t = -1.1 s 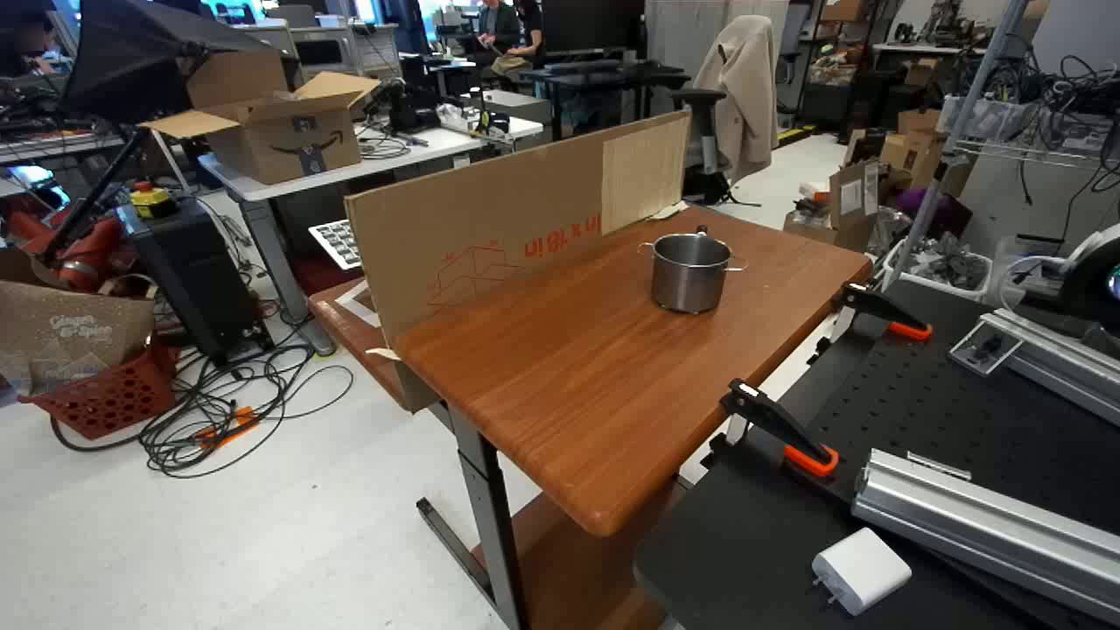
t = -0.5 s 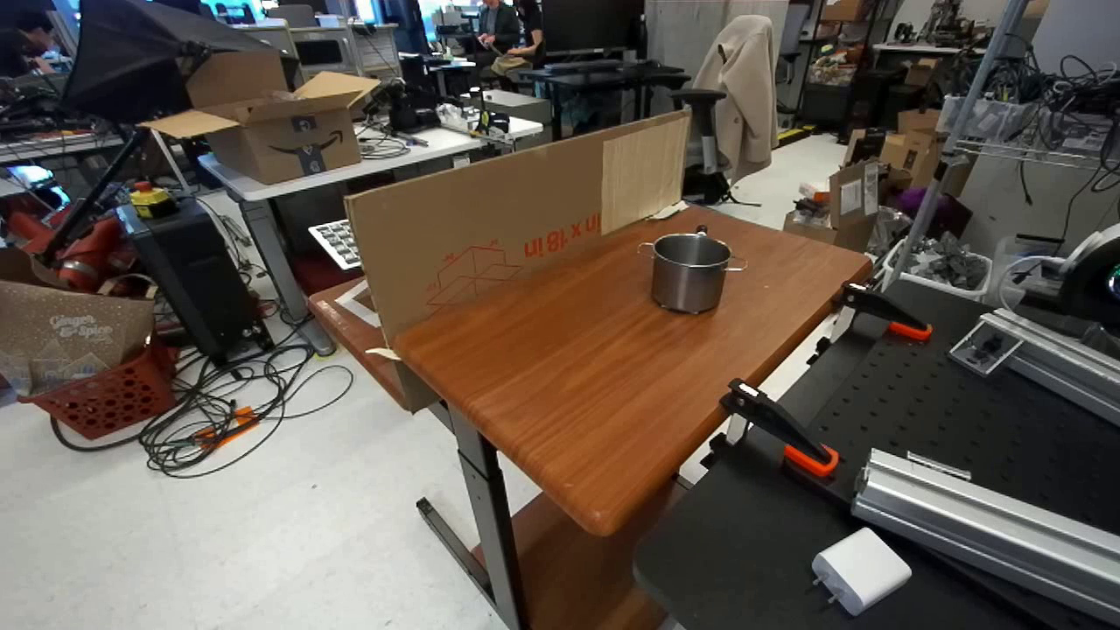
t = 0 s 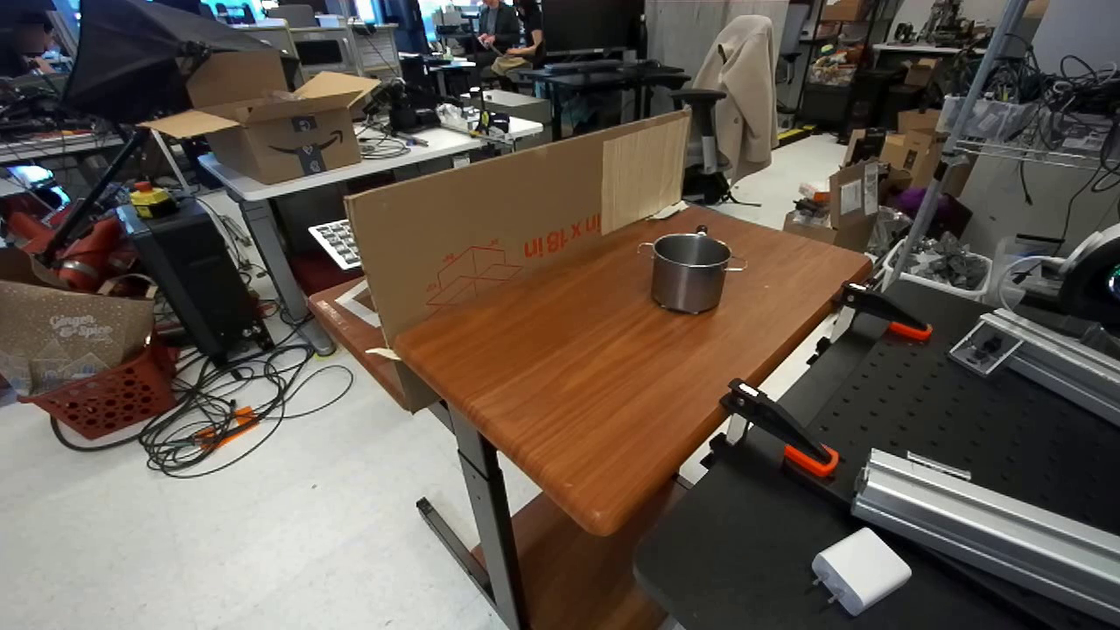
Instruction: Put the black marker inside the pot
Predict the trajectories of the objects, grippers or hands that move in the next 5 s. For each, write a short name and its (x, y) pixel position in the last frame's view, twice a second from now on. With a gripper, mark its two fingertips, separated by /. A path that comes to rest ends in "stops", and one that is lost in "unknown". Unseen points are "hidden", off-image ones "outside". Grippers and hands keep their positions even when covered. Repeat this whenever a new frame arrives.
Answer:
black marker with white barrel: (700, 241) (700, 241) (700, 241) (700, 241) (700, 241) (700, 241) (700, 241) (702, 241) (703, 229) (707, 204) (714, 189)
gripper: outside (807, 45)/(741, 29) (767, 110)/(706, 97) (739, 169)/(681, 160) (731, 206)/(676, 201) (732, 227)/(677, 223) (727, 242)/(681, 239) (711, 239)/(696, 237) (707, 228)/(696, 227) (710, 184)/(698, 183) (713, 166)/(701, 164)

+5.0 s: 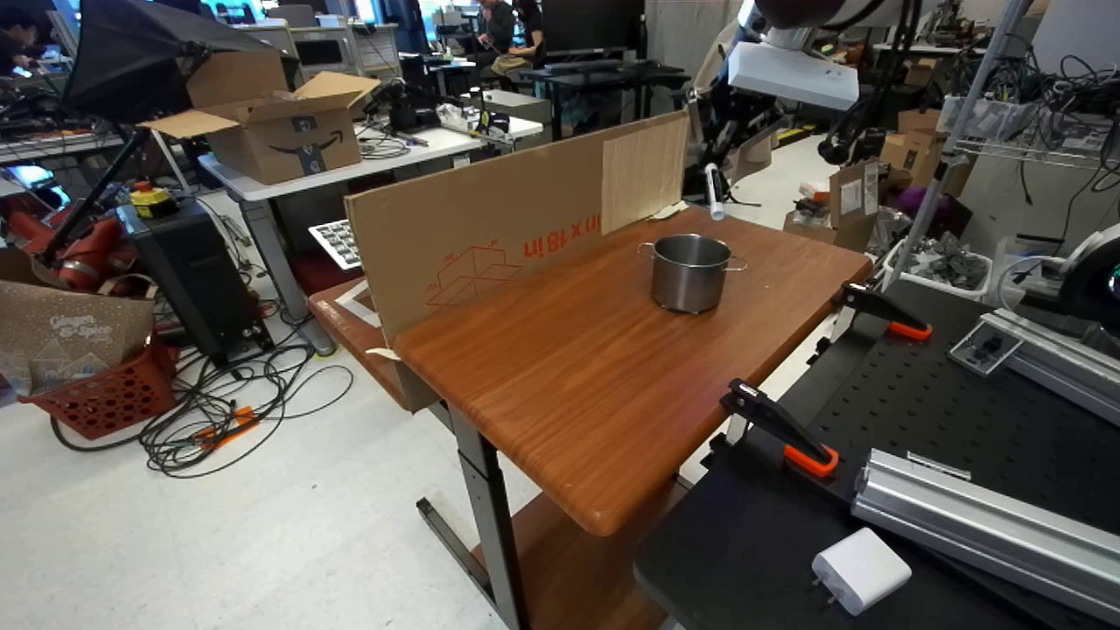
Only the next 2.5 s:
black marker with white barrel: (714, 189) (706, 200) (691, 210) (688, 226) (691, 240) (688, 241)
gripper: (713, 166)/(701, 164) (702, 173)/(690, 171) (684, 180)/(671, 179) (681, 198)/(668, 198) (685, 210)/(669, 211) (700, 203)/(651, 205)

